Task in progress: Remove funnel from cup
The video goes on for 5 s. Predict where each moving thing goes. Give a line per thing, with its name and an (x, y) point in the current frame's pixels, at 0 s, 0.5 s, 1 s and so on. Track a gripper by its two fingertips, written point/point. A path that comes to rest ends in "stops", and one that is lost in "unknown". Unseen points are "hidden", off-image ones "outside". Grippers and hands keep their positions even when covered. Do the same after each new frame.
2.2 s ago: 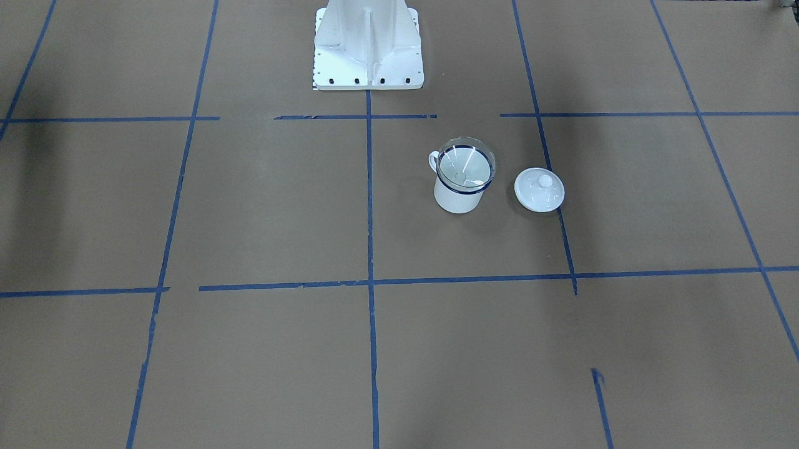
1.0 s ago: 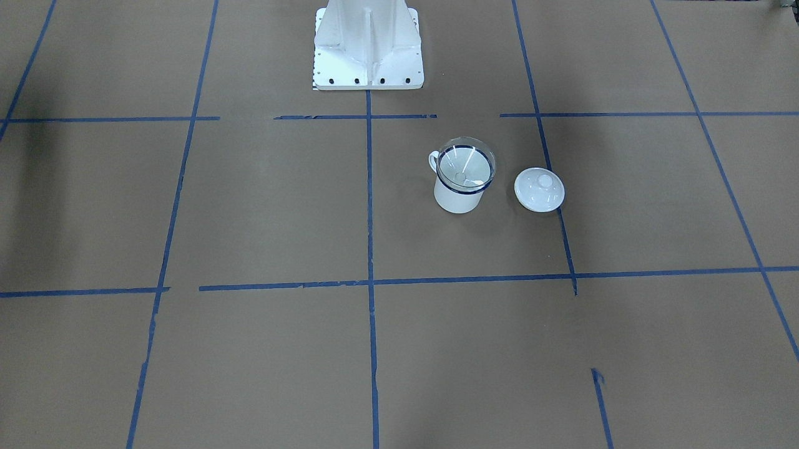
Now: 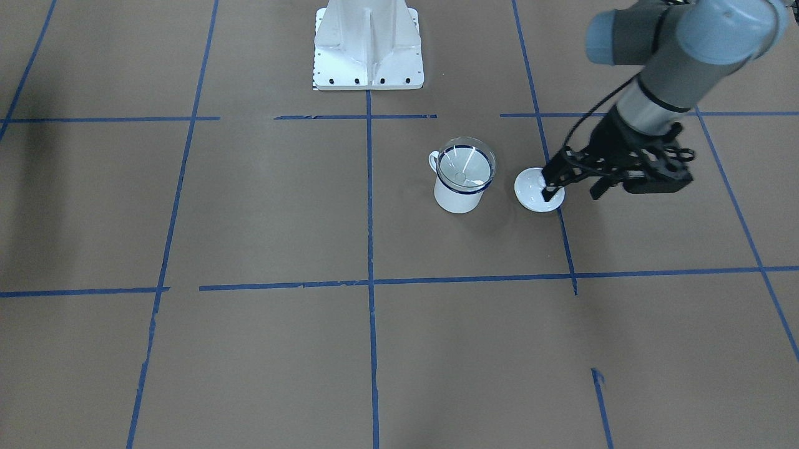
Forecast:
clear plastic funnel: (466, 166) (466, 166) (466, 166) (469, 164) (482, 156) (496, 149) (504, 225) (524, 305) (548, 372) (542, 373) (538, 374)
robot's left gripper: (594, 197)/(550, 198) (489, 172)/(446, 179) (462, 170)/(429, 177) (449, 172)/(438, 175) (446, 162)/(444, 162) (462, 143)/(460, 143) (486, 233)/(485, 234) (535, 355)/(534, 356) (547, 376)/(546, 377) (541, 368)/(539, 375) (553, 330)/(531, 351)

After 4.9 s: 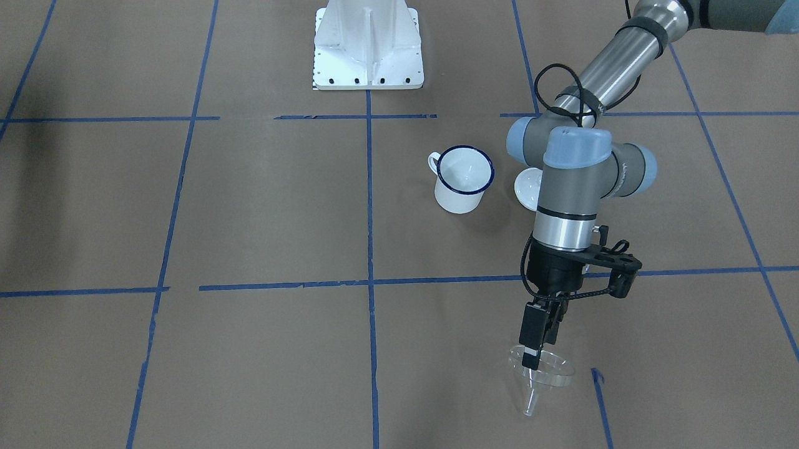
robot's left gripper: (548, 342)/(531, 363) (602, 232)/(559, 242) (634, 182)/(589, 185) (586, 173)/(547, 177) (564, 172)/(527, 176) (559, 173)/(527, 176) (555, 178)/(522, 182) (563, 185)/(531, 189) stops

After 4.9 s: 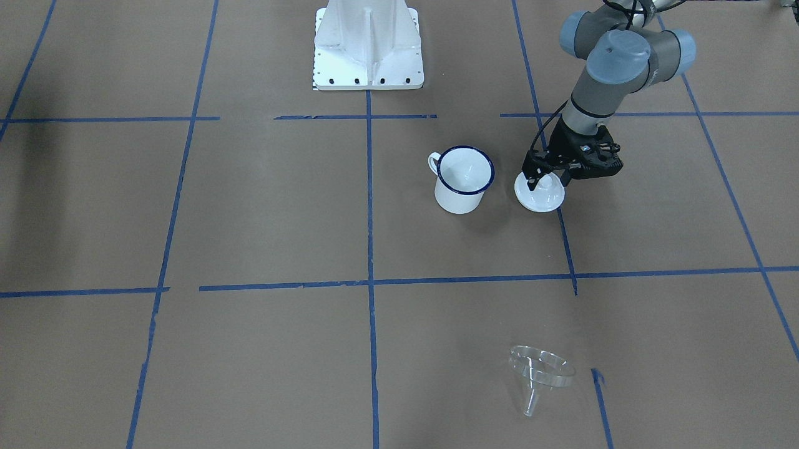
white round lid: (539, 190) (541, 180) (543, 169) (534, 161) (500, 159) (488, 161) (476, 162) (469, 164) stops
robot's left gripper: (563, 184)/(533, 188) (553, 186)/(539, 188) (555, 177)/(540, 179) (550, 152)/(534, 154) (506, 157)/(490, 161) (485, 158)/(469, 162) (484, 157)/(469, 161) (482, 156)/(466, 160) (481, 157)/(465, 161) stops

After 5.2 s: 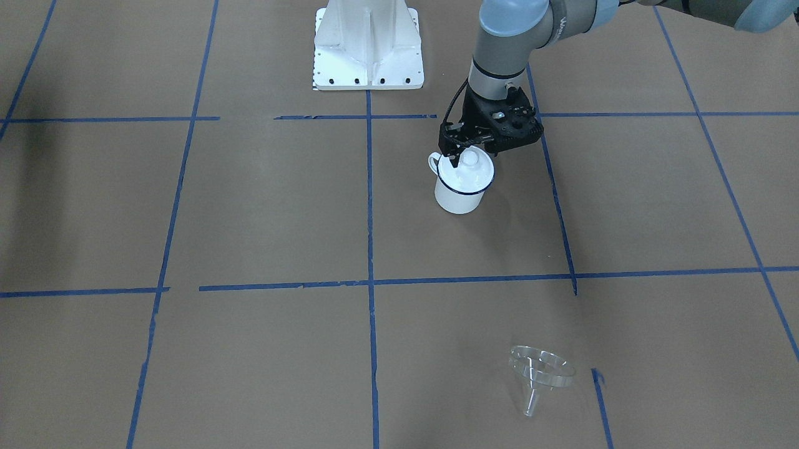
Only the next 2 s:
robot's left gripper: (490, 157)/(460, 165) (565, 165)/(518, 168) (743, 174)/(690, 167) outside outside

